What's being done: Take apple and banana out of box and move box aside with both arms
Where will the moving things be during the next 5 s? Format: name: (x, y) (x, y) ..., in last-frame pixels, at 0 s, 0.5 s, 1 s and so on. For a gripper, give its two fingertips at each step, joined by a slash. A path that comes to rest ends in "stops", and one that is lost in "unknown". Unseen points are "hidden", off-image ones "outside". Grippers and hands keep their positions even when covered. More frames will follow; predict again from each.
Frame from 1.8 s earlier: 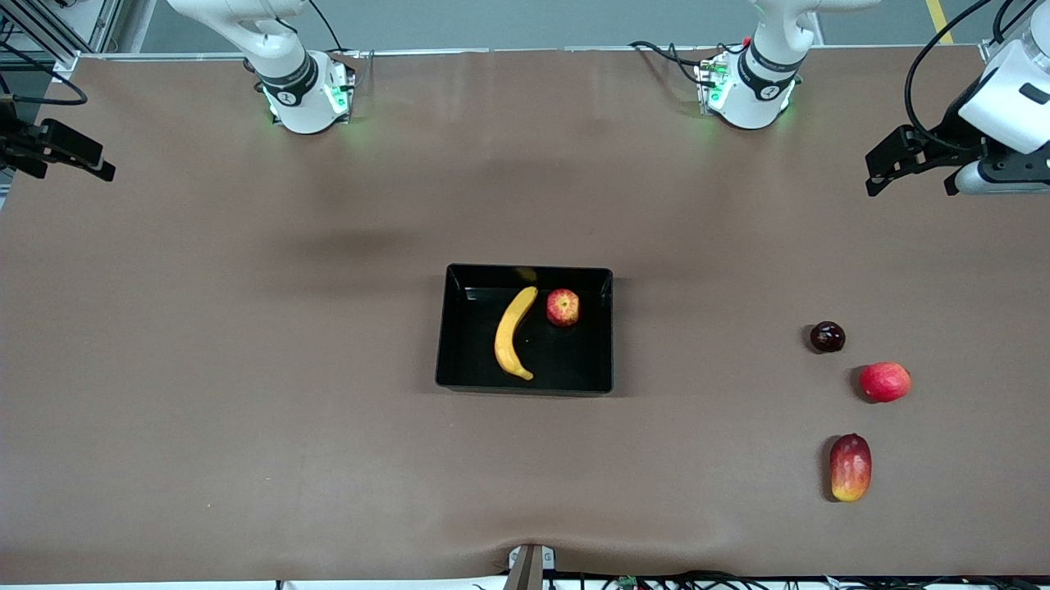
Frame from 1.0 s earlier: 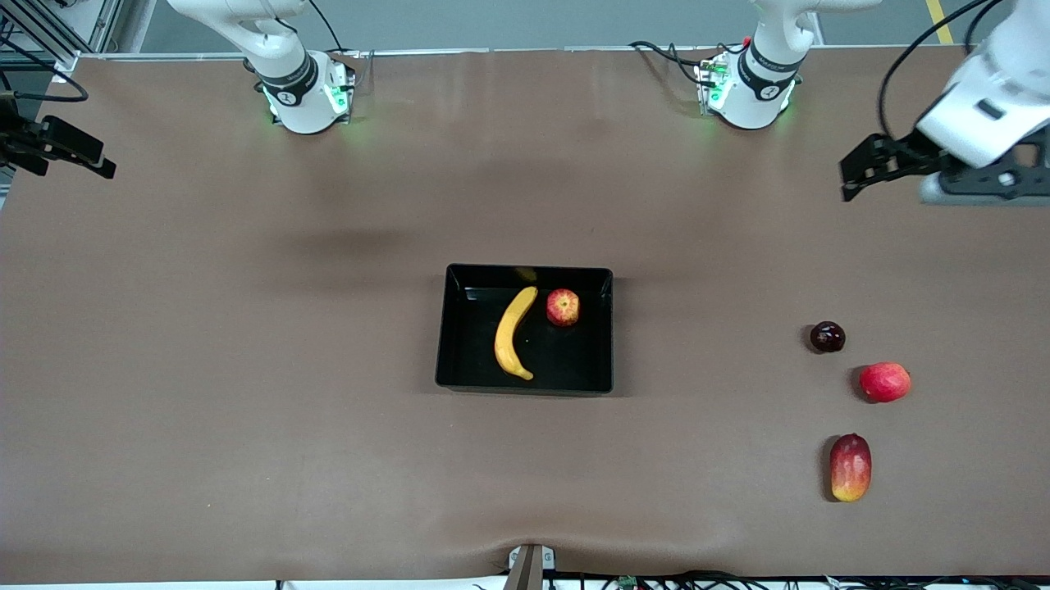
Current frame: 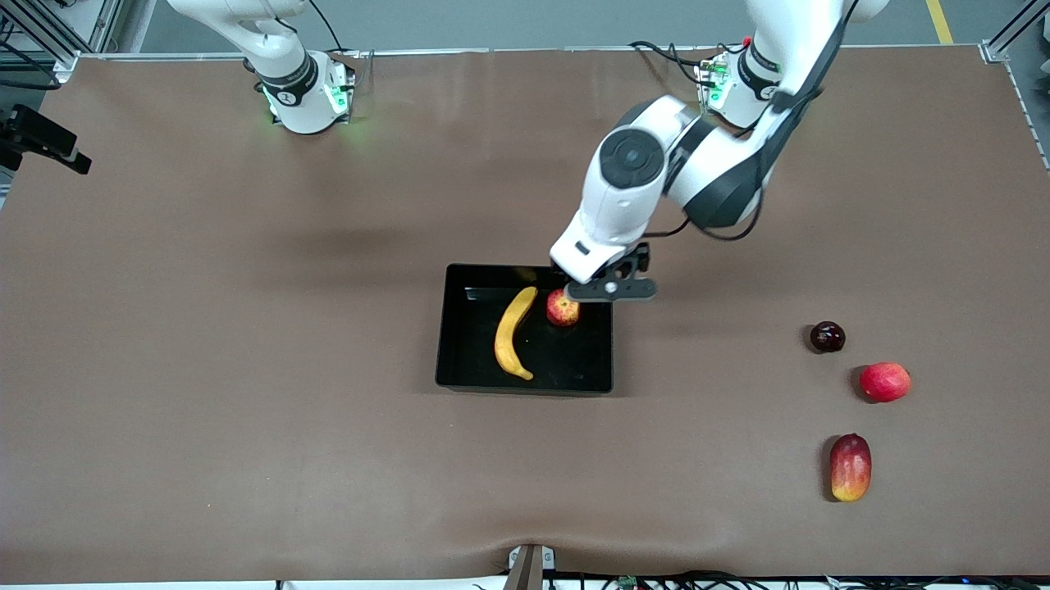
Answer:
red-yellow apple: (563, 306) (563, 306) (563, 306) (560, 306) (623, 328) (701, 355) (774, 381) (787, 386) stops
robot's left gripper: (569, 275)/(620, 275) (539, 293)/(584, 295) (538, 296)/(581, 299) (547, 307)/(576, 310) (566, 320)/(600, 322) (684, 362)/(722, 368) (764, 370)/(799, 375) (775, 380)/(807, 386) (778, 381)/(816, 387) (774, 381)/(824, 387) (665, 359)/(715, 361)
robot's right gripper: (22, 164)/(87, 168) (21, 164)/(86, 167) (21, 164)/(86, 167) (20, 163)/(85, 167) (22, 161)/(87, 165) (9, 160)/(75, 165) (9, 169)/(74, 175) (5, 169)/(70, 175) stops

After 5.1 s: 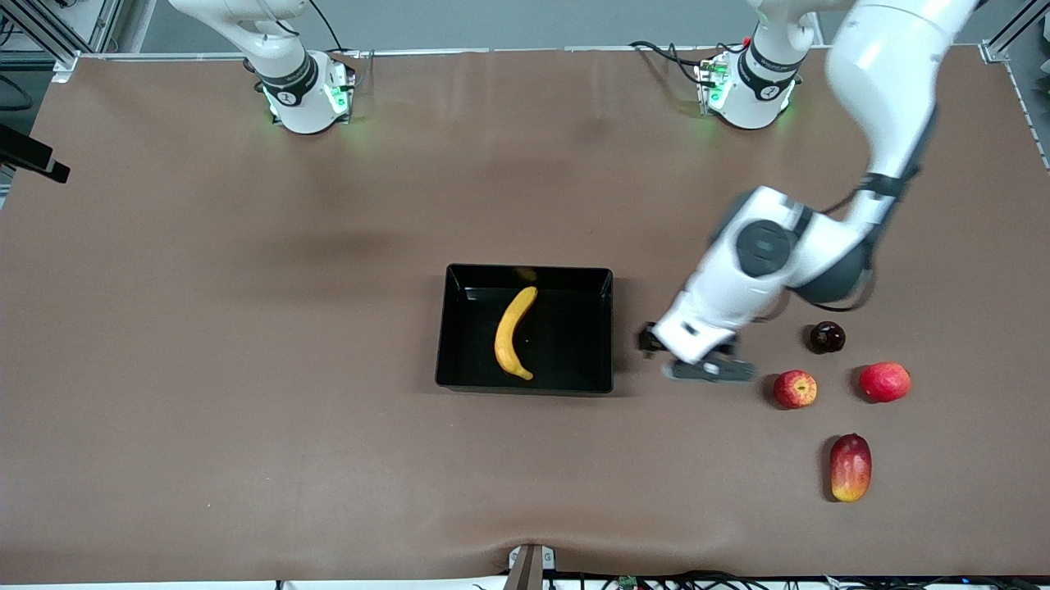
yellow banana: (510, 334) (510, 334) (510, 334) (510, 334) (510, 334) (512, 337) (544, 350) (658, 389) (739, 396) stops
black rectangular box: (525, 329) (525, 329) (525, 329) (525, 329) (525, 329) (525, 329) (525, 329) (525, 329) (525, 329) (498, 324) (461, 317)
robot's left gripper: (647, 354)/(696, 356) (546, 337)/(594, 336) (502, 327)/(547, 323) (483, 322)/(525, 321) (489, 326)/(527, 325) (491, 338)/(507, 337) (511, 349)/(530, 348) (637, 380)/(657, 382) (730, 384)/(749, 391) (730, 387)/(746, 393) (726, 389)/(751, 400)
robot's right gripper: (1, 168)/(65, 176) (7, 171)/(70, 178) (40, 187)/(99, 194) (68, 199)/(124, 205) (89, 211)/(140, 219) (124, 233)/(168, 241) (208, 256)/(251, 265) (342, 291)/(386, 301) (410, 321)/(453, 326) (434, 343)/(449, 344) (429, 338)/(431, 338)

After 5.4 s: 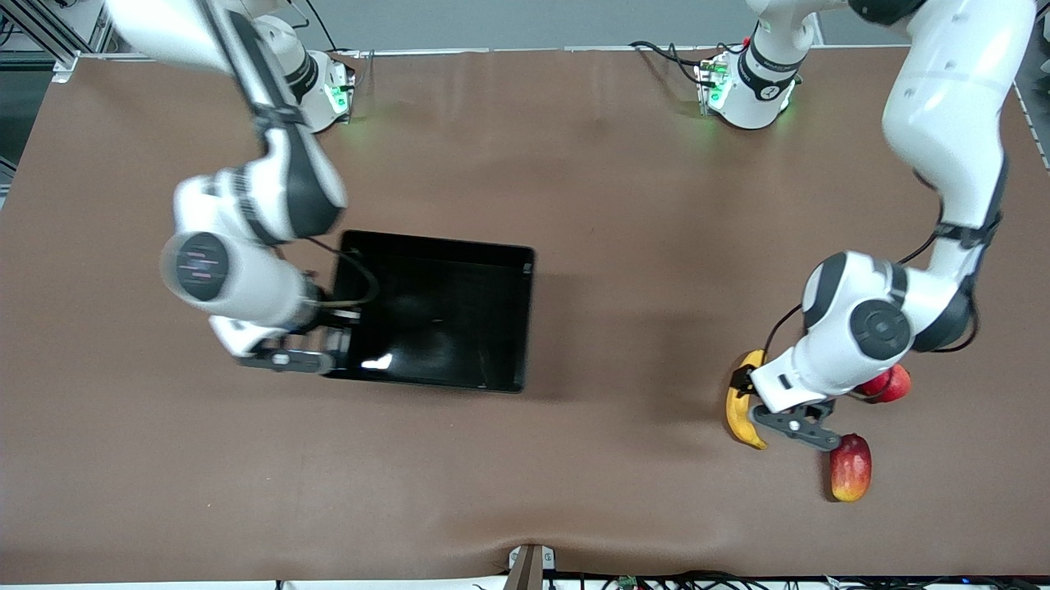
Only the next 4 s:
black rectangular box: (430, 311) (322, 304) (214, 297) (221, 306) (229, 311) stops
robot's left gripper: (740, 395)/(789, 414) (779, 373)/(841, 385) (818, 308)/(891, 314) (840, 278)/(918, 280) (861, 235)/(936, 234) (860, 219)/(934, 218) (854, 217)/(925, 217) (856, 215)/(927, 214) (876, 208)/(950, 208)
robot's right gripper: (340, 322)/(342, 322) (201, 311)/(203, 311) (134, 310)/(135, 310) (150, 321)/(151, 321) (152, 327)/(169, 327) (79, 345)/(124, 336) outside/(53, 287) (6, 197)/(66, 209) (19, 157)/(81, 169)

